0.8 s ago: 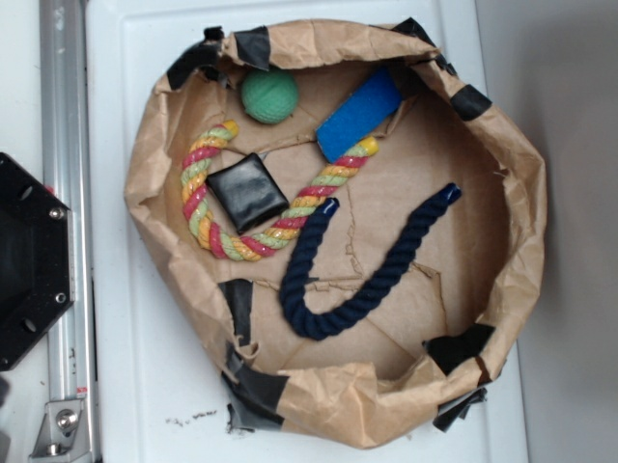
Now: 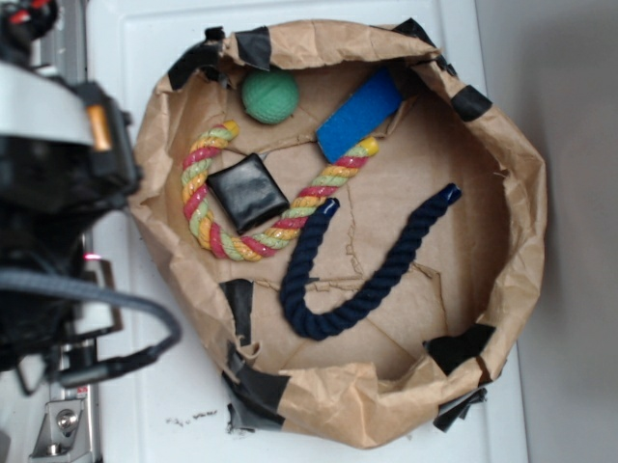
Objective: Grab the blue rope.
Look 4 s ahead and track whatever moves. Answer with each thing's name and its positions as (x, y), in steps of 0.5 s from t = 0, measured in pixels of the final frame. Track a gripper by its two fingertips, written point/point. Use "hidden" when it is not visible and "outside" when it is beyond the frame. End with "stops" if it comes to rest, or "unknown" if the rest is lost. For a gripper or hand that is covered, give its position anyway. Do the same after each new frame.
dark blue rope: (359, 270) (359, 270) (359, 270) (359, 270) (359, 270) (359, 270) (359, 270) (321, 268) (297, 266)
black robot gripper: (72, 178)/(63, 275) (74, 180)/(64, 277) (137, 198)/(121, 292) (285, 233)/(280, 317) (323, 207)/(323, 285) (380, 191)/(408, 252) (404, 214)/(435, 243) (360, 219)/(379, 249) (333, 222)/(346, 253)

